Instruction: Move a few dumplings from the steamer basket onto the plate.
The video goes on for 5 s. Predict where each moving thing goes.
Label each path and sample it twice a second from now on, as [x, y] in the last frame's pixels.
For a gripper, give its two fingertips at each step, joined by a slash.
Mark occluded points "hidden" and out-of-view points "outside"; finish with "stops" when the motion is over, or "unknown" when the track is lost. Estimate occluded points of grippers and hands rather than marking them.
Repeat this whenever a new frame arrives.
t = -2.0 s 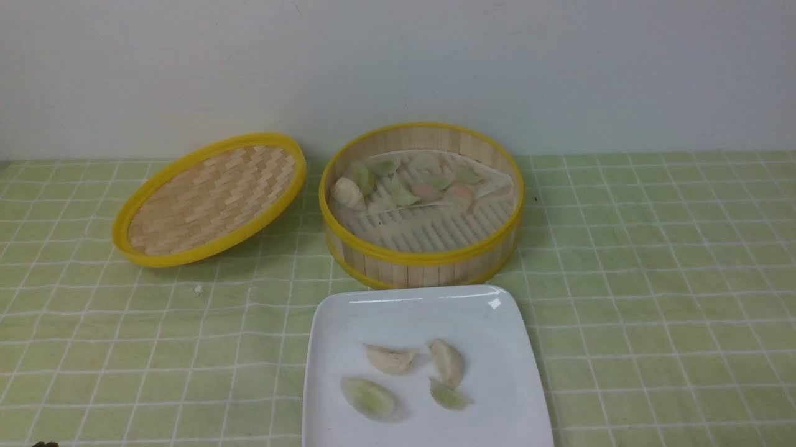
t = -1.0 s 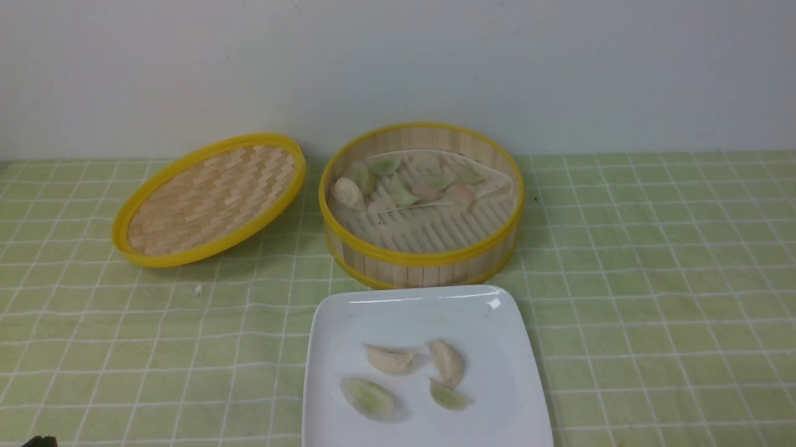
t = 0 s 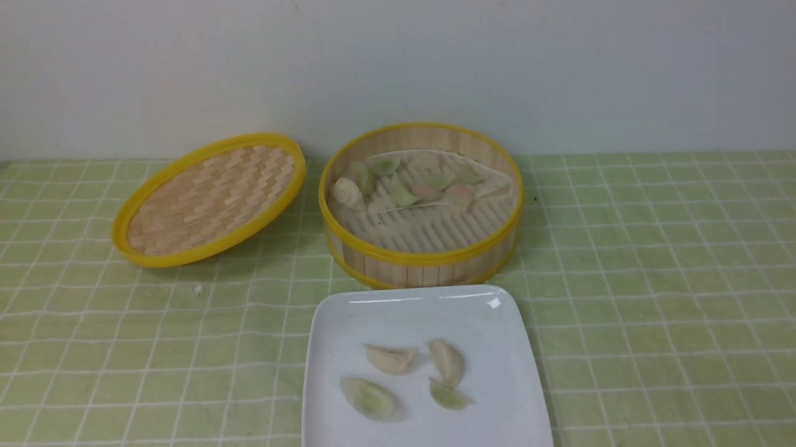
white dumpling: [348, 192] [348, 192] [348, 192] [348, 192] [348, 192] hidden hidden [353, 202] hidden hidden [363, 120]
robot's left gripper: outside [63, 226]/[63, 226] [205, 159]/[205, 159] [323, 139]/[323, 139] [346, 175]/[366, 193] [344, 186]/[372, 209] [362, 181]/[366, 184] [367, 166]/[369, 167] [344, 184]/[369, 212] [351, 192]/[372, 215] [351, 135]/[379, 155]
robot's right gripper: outside outside outside [769, 262]/[769, 262] [752, 264]/[752, 264] [748, 263]/[748, 263] [736, 258]/[736, 258] [732, 257]/[732, 257] [730, 256]/[731, 256] [729, 256]/[729, 256] [720, 252]/[720, 252]

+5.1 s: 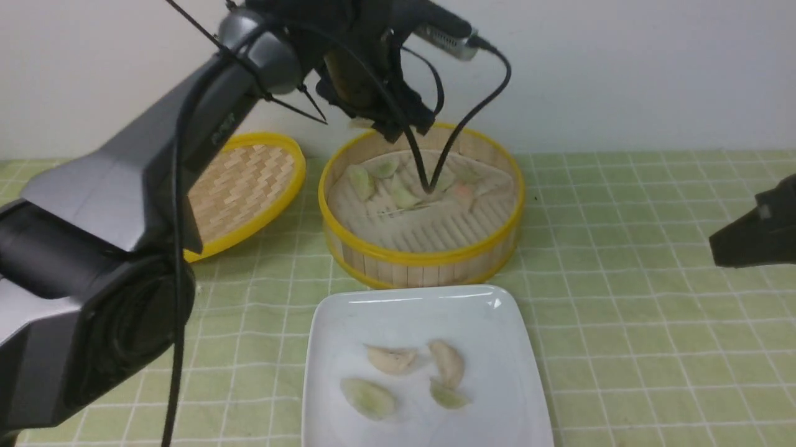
white dumpling: [363, 120] [341, 251] [333, 361] [336, 431] [351, 443] stops
pink dumpling: [461, 196] [461, 196] [461, 196] [461, 196] [461, 196] [461, 196] [461, 196] [461, 196] [461, 188] [473, 216] [467, 378]
robot's left gripper: [362, 115]/[392, 135] [353, 190]/[390, 206] [321, 402]/[356, 419] [349, 428]/outside [355, 401]/[394, 430] [361, 309]/[362, 309] [229, 277]/[229, 277] [114, 260]/[114, 260] [111, 281]/[111, 281] [99, 273]/[99, 273] [99, 273]/[99, 273]
robot's right gripper: [720, 252]/[720, 252] [720, 252]/[720, 252] [712, 249]/[712, 249] [709, 247]/[709, 247] [703, 233]/[703, 233] [656, 103]/[656, 103] [502, 151]/[507, 151] [455, 189]/[479, 184] [449, 196]/[461, 192] [466, 191]/[481, 187] [437, 422]/[452, 410]

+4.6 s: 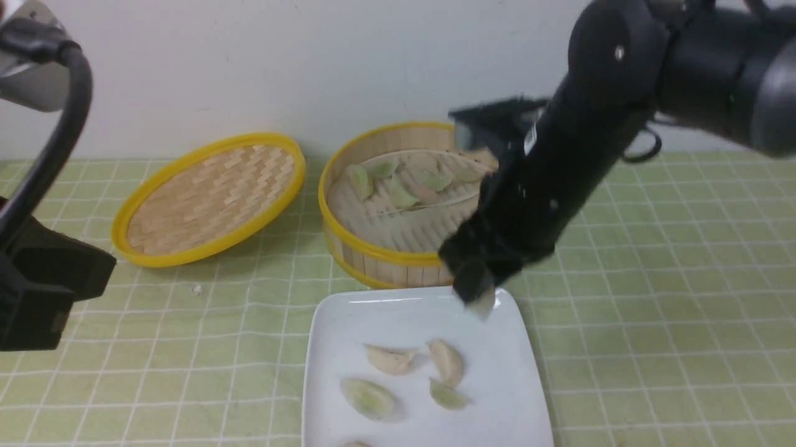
pink dumpling: [480, 299] [462, 406] [456, 443] stops
green dumpling: [466, 174] [466, 174] hidden hidden hidden hidden [470, 98] [481, 220] [491, 349] [489, 381] [487, 391]
robot's left gripper: [99, 273]/[99, 273] [99, 273]/[99, 273] [99, 273]/[99, 273] [99, 273]/[99, 273] [99, 273]/[99, 273] [99, 273]/[99, 273] [99, 273]/[99, 273] [122, 286]/[122, 286] [125, 288]/[125, 288] [127, 289]/[127, 289] [136, 268]/[136, 268]
robot's right gripper: [465, 286]/[480, 279] [429, 426]/[447, 413] [416, 299]/[462, 267] [455, 168]/[492, 148] [444, 187]/[477, 170] [459, 176]/[469, 170] [466, 114]/[477, 110] [455, 183]/[467, 178] [496, 368]/[509, 362] [480, 357]/[514, 343] [765, 173]/[765, 173]

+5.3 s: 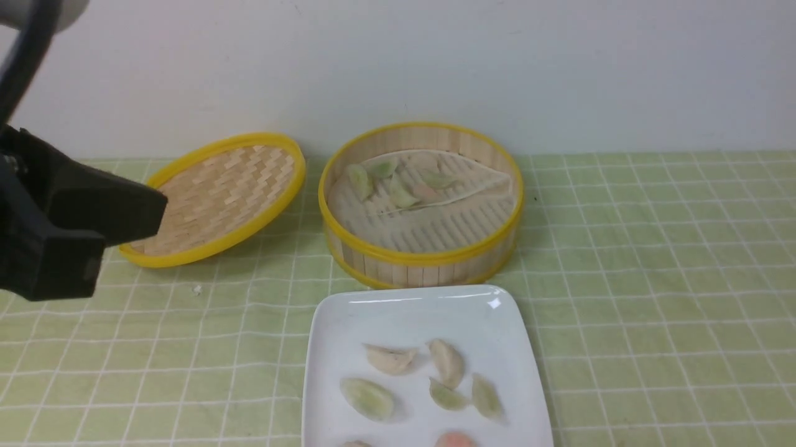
robot's left gripper: [154, 213]/[154, 213] [151, 215]/[151, 215] [30, 245]/[30, 245] [40, 286]/[40, 286] outside outside stops

